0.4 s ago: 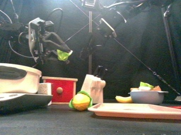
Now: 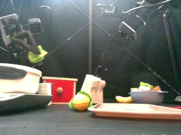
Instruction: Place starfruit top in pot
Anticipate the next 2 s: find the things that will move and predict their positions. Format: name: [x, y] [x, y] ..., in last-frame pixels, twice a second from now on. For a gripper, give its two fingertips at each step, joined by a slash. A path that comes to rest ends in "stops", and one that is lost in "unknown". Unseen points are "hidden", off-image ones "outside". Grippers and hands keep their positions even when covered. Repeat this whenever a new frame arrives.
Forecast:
green starfruit top: [37, 55] hidden [18, 60] [23, 57] [23, 58]
white pot with gray handles: [16, 79] [18, 75] [22, 78] stops
left gripper: [39, 53]/[41, 64] [18, 65]/[20, 72] [11, 64]/[19, 63] [18, 60]/[25, 56] [18, 63]/[27, 59]
right gripper: [102, 63]/[105, 63] [115, 71]/[118, 72] [115, 73]/[118, 74] [115, 75]/[118, 76] [115, 76]/[118, 77]

